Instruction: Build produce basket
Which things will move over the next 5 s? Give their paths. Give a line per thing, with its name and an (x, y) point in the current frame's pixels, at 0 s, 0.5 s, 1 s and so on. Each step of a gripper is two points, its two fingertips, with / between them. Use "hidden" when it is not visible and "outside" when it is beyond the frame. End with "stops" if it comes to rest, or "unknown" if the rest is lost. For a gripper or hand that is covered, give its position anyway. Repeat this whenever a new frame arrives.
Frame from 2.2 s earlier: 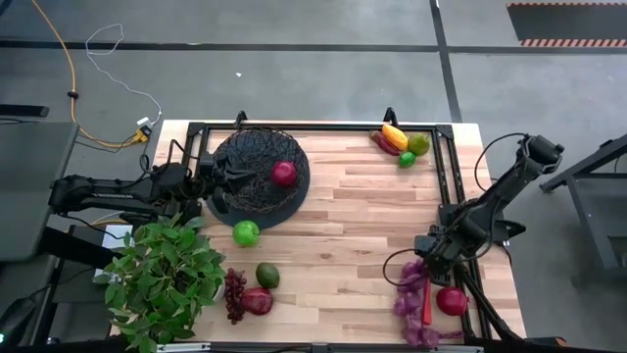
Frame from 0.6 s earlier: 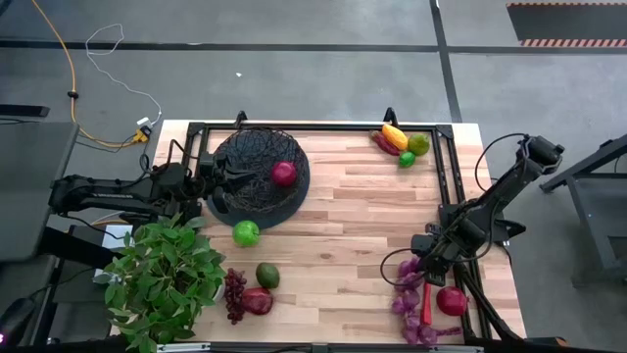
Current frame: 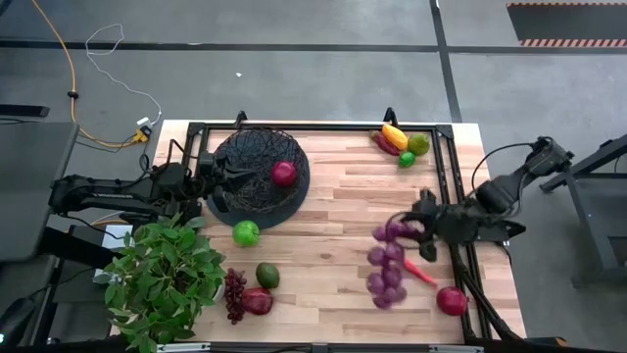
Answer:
purple onion bunch: (390, 263) (345, 199) (328, 160) (328, 152) (328, 154) (328, 156) (328, 156) (328, 156) (326, 155) (313, 145) (270, 125)
robot's left gripper: (255, 173)/(255, 173) (255, 169)/(255, 169) (275, 147)/(278, 154) (290, 145)/(295, 164) (306, 157)/(308, 179) (310, 158)/(314, 179) (316, 158)/(319, 179) (316, 163)/(318, 174) (316, 163)/(318, 174) (303, 146)/(306, 157) (257, 118)/(264, 125)
robot's right gripper: (397, 233)/(398, 222) (363, 168)/(368, 158) (355, 137)/(361, 129) (356, 132)/(363, 123) (355, 134)/(361, 125) (354, 135)/(361, 126) (354, 135)/(361, 126) (353, 137)/(359, 127) (351, 139)/(362, 124) (367, 126)/(383, 106) (373, 128)/(389, 108)

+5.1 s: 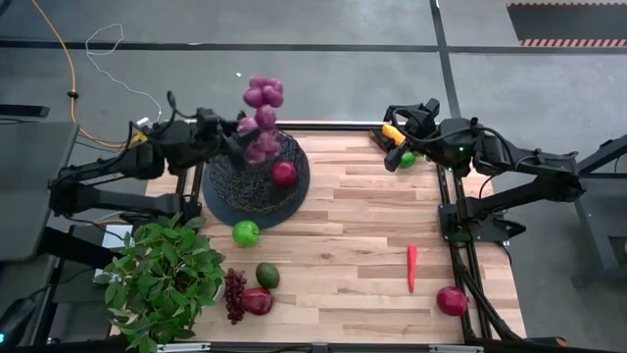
purple onion bunch: (262, 121) (258, 141) (254, 161) (251, 167) (251, 168) (254, 176) (246, 177) stops
robot's left gripper: (252, 122)/(258, 129) (253, 150)/(257, 153) (246, 165)/(249, 165) (242, 168)/(247, 168) (243, 168)/(247, 168) (243, 169)/(251, 171) (230, 157)/(242, 162) (232, 147)/(244, 155) (238, 169)/(239, 171) (235, 186)/(235, 186) (233, 188)/(233, 188)

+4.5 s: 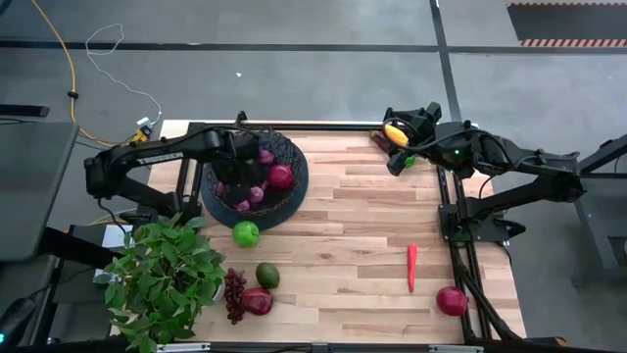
robot's left gripper: (235, 186)/(235, 186) (233, 188)/(233, 188) (239, 184)/(239, 184) (228, 175)/(228, 175) (227, 185)/(227, 185) (237, 171)/(237, 171) (271, 144)/(271, 144) (275, 155)/(275, 155) (276, 159)/(276, 161) (276, 156)/(276, 167) (274, 150)/(276, 166)
robot's right gripper: (377, 135)/(392, 114) (377, 135)/(392, 115) (377, 135)/(392, 115) (378, 133)/(394, 113) (378, 133)/(394, 113) (378, 133)/(394, 113) (389, 140)/(404, 120) (387, 164)/(395, 147) (376, 166)/(385, 149) (377, 161)/(387, 145) (381, 141)/(394, 135)

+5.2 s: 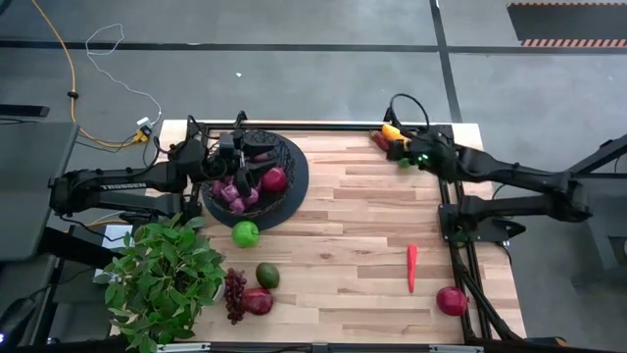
small green lime: (407, 159) (407, 159) (407, 159) (406, 155) (404, 149) (400, 145) (386, 150) (386, 150) (352, 151) (317, 152) (296, 153)
robot's left gripper: (274, 148)/(276, 163) (274, 148)/(276, 162) (274, 148)/(276, 163) (274, 148)/(276, 163) (273, 145)/(274, 159) (270, 140)/(271, 155) (269, 139)/(270, 153) (270, 140)/(270, 155) (267, 139)/(264, 153) (270, 143)/(268, 157) (278, 157)/(276, 160)
robot's right gripper: (388, 142)/(405, 143) (401, 149)/(418, 156) (402, 157)/(418, 165) (402, 158)/(416, 165) (405, 161)/(415, 164) (389, 140)/(397, 139) (382, 153)/(384, 142) (382, 153)/(384, 142) (347, 151)/(350, 142) (293, 160)/(294, 150) (294, 159)/(294, 147)

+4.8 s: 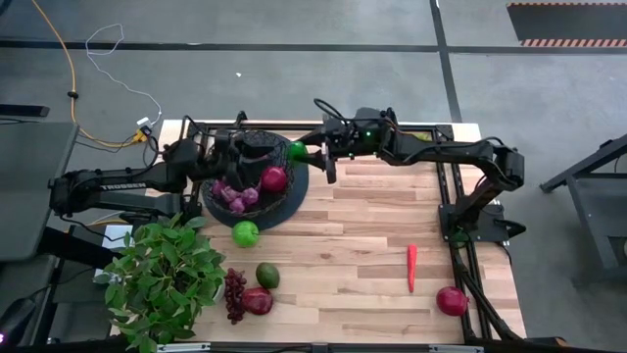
small green lime: (297, 152) (295, 154) (295, 158) (296, 157) (297, 158) (298, 159) (297, 161) (297, 163) (296, 164) stops
robot's left gripper: (274, 149)/(273, 159) (285, 161)/(284, 170) (284, 159)/(286, 178) (287, 155)/(293, 177) (288, 144)/(298, 164) (292, 151)/(301, 171) (294, 153)/(303, 179) (293, 151)/(303, 177) (294, 151)/(304, 182) stops
robot's right gripper: (294, 157)/(294, 146) (294, 159)/(293, 149) (294, 160)/(294, 154) (293, 155)/(295, 154) (292, 156)/(295, 156) (293, 159)/(296, 159) (293, 160)/(296, 159) (292, 161)/(295, 160) stops

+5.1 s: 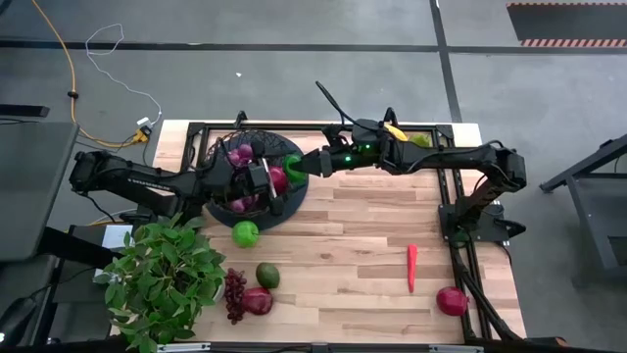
small green lime: (294, 168) (294, 170) (293, 163) hidden (269, 197) stops
robot's left gripper: (298, 153)/(307, 185) (300, 159)/(307, 180) (294, 144)/(306, 168) (296, 148)/(306, 171) (289, 151)/(297, 173) (294, 156)/(295, 173) (293, 151)/(295, 168) stops
robot's right gripper: (291, 166)/(292, 164) (291, 166)/(292, 164) (290, 164)/(292, 162) (290, 166)/(292, 163) (313, 145)/(315, 138) (366, 174)/(371, 164) (371, 180)/(375, 171) (380, 210)/(387, 205) (410, 248)/(425, 244) (405, 253)/(420, 251) (406, 255)/(415, 253)

